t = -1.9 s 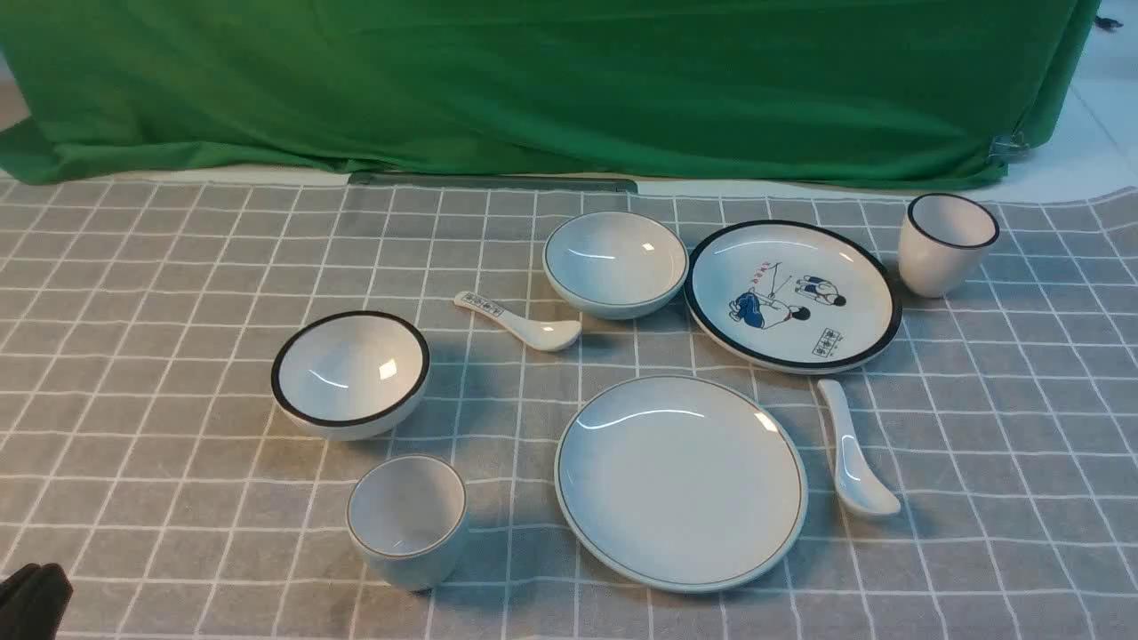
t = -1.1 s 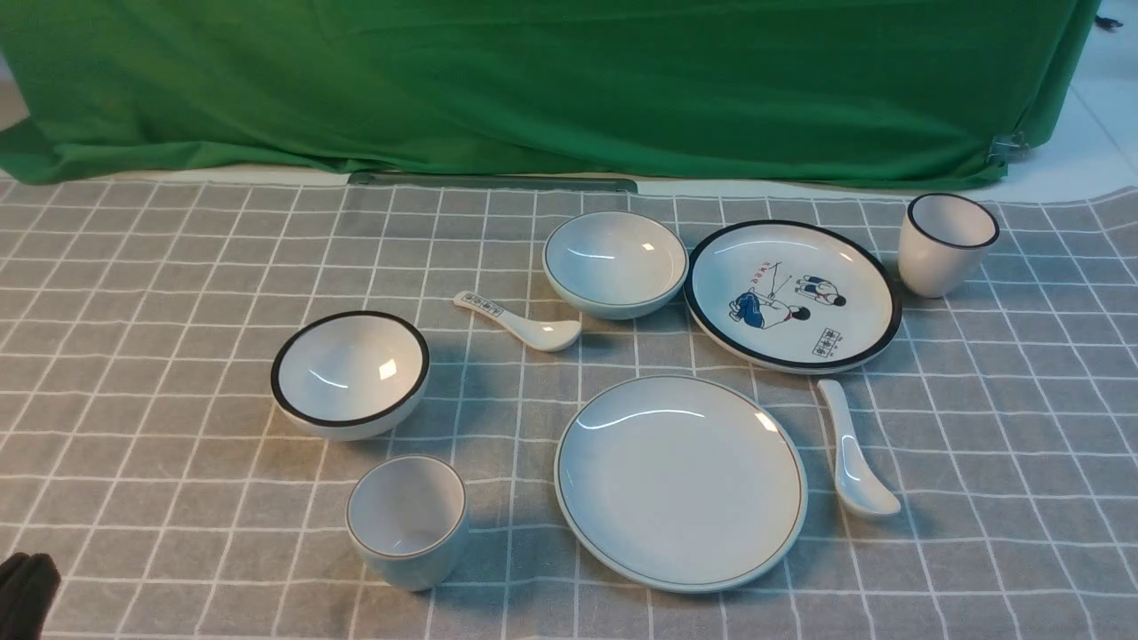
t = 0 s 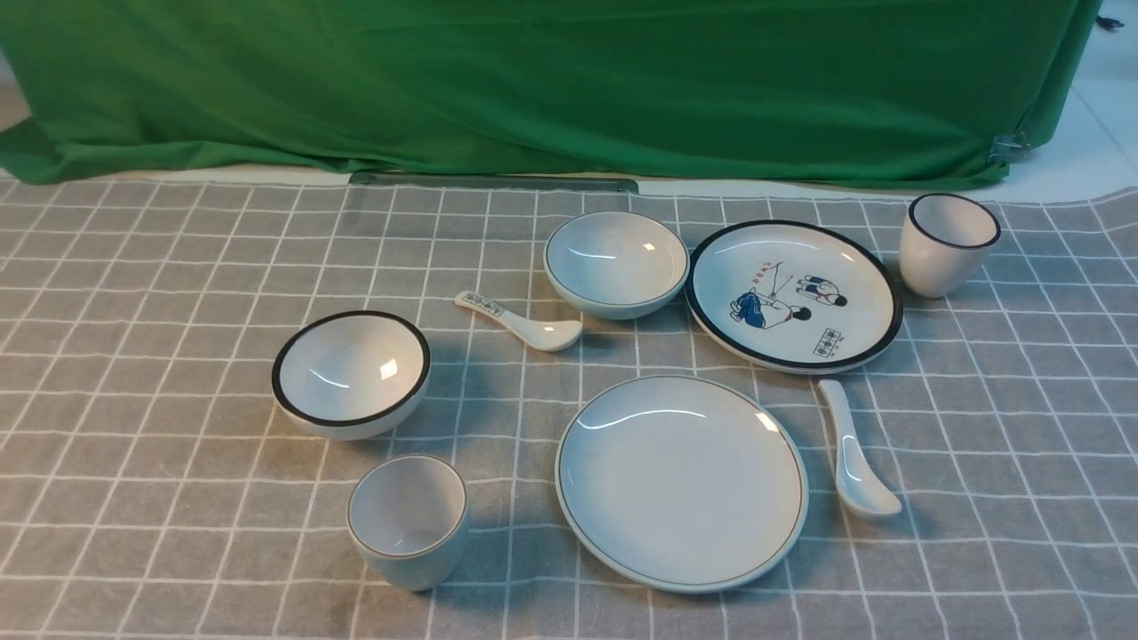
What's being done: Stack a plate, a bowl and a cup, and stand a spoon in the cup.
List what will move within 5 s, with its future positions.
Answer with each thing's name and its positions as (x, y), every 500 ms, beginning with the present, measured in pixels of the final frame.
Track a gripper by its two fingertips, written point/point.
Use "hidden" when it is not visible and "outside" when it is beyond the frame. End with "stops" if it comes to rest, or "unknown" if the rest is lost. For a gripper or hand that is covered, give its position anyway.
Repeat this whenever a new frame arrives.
white bowl with thin rim: (615, 265) (615, 265) (615, 265) (615, 265) (614, 263) (602, 185) (671, 348) (684, 435) (681, 446) stops
robot's left gripper: outside (378, 118)/(378, 118) (555, 129)/(555, 129) (536, 232)/(573, 236) (544, 271)/(582, 274) (531, 172)/(535, 172) (605, 308)/(609, 308) (623, 420)/(627, 421) (605, 434)/(634, 439) (384, 389)/(394, 393) (324, 459)/(382, 463)

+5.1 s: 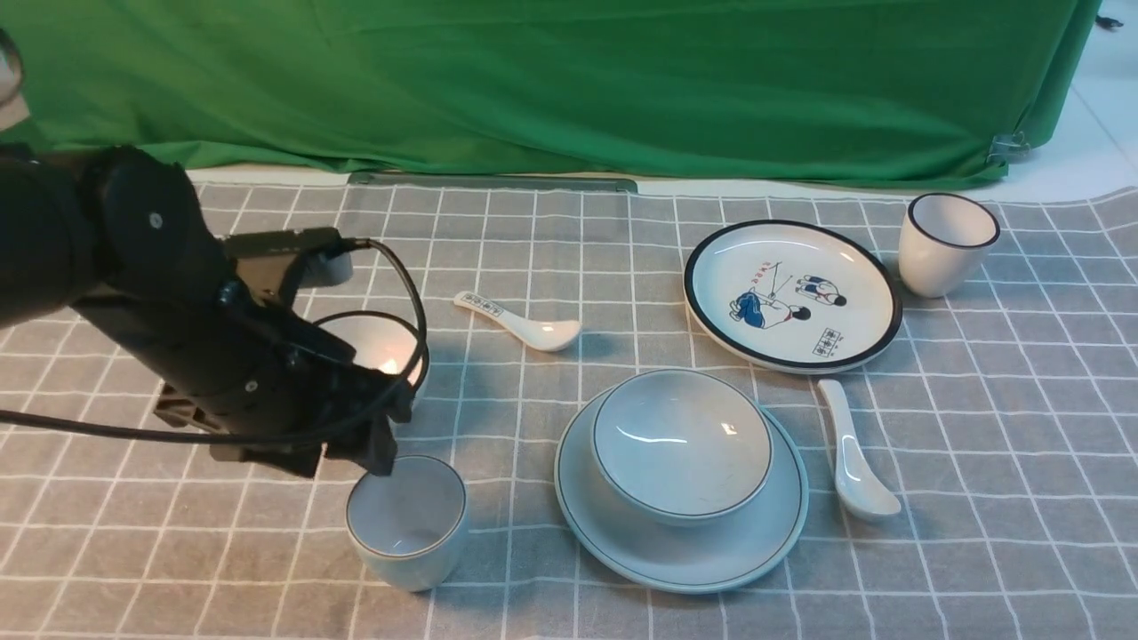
white cup with thin rim: (407, 523) (449, 446) (584, 394) (663, 400) (666, 418) (677, 422) stops
robot's left gripper: (320, 471)/(391, 476) (379, 514)/(385, 514) (571, 336)/(575, 337) (631, 403)/(634, 404) (628, 408)/(636, 409) (618, 402)/(659, 410) (587, 285)/(613, 292) (439, 287)/(441, 287) (292, 521)/(294, 521) (272, 579)/(274, 580) (269, 580)/(270, 581)
robot's right gripper: outside outside outside outside outside outside (1118, 461)/(1129, 458) (1035, 422)/(1049, 418) (957, 393)/(1044, 374) (846, 372)/(922, 362) (796, 405)/(865, 398)

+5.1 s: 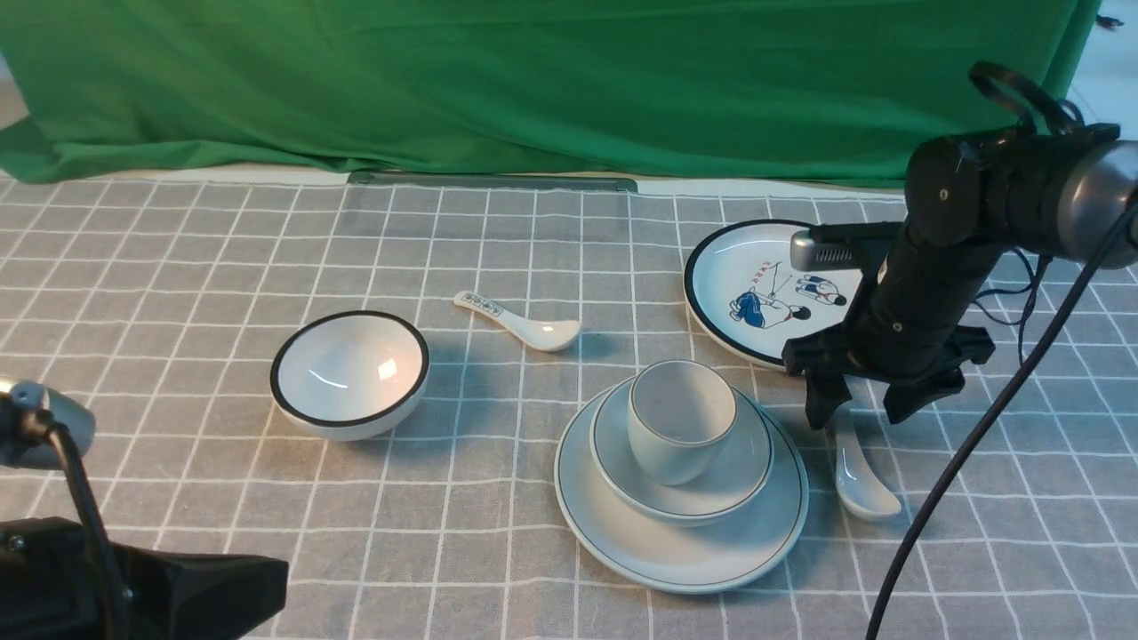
plain white spoon: (857, 452) (861, 455) (889, 468) (918, 480) (814, 368) (719, 281) (670, 298) (663, 338) (663, 361) (662, 368) (662, 373)
robot's left gripper: (269, 581)/(270, 582) (269, 603)/(271, 604) (268, 603)/(269, 604) (269, 597)/(271, 598) (272, 571)/(274, 571) (273, 538)/(274, 539) (271, 501)/(273, 502) stops
robot's right gripper: (790, 408)/(858, 403) (795, 429)/(845, 424) (814, 434)/(833, 431) (842, 438)/(863, 436) (849, 377)/(870, 373) (647, 219)/(669, 210) (633, 248)/(655, 238) (626, 280)/(648, 270) (622, 336)/(644, 325) (604, 329)/(660, 300) (738, 294)/(756, 283)

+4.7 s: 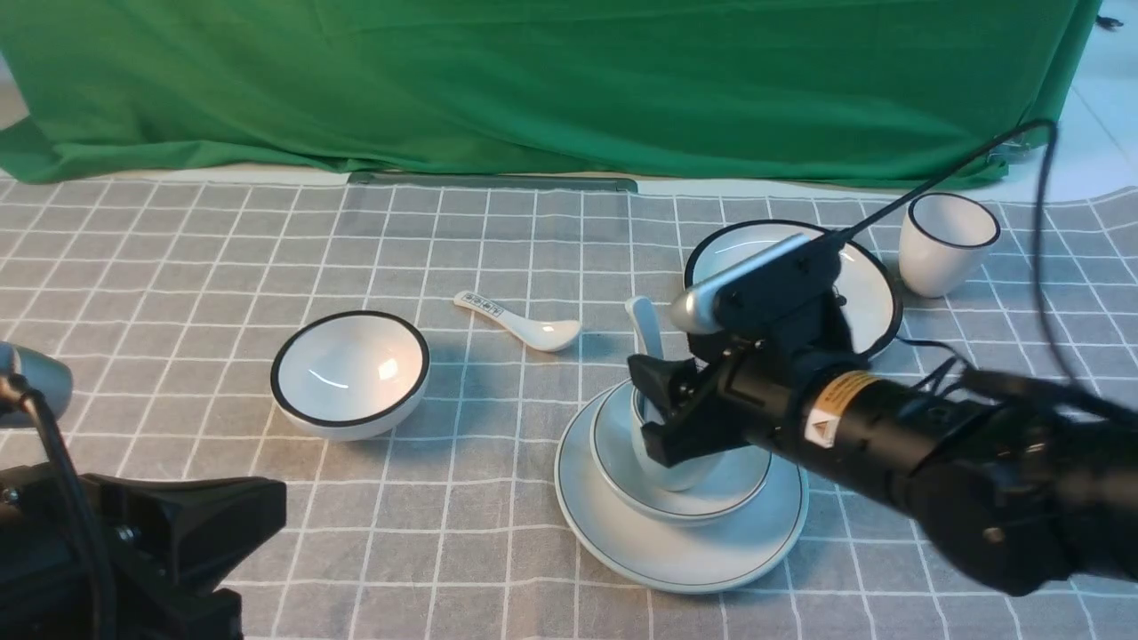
robot's left gripper: (270, 500)/(272, 500) (269, 500)/(271, 500) (270, 492)/(272, 493) (271, 474)/(273, 474) (272, 468)/(274, 468) (218, 434)/(220, 435) (22, 546)/(24, 546) (38, 587)/(40, 587) stops
robot's right gripper: (622, 347)/(677, 317) (889, 215)/(893, 212) outside outside outside outside outside outside outside outside outside

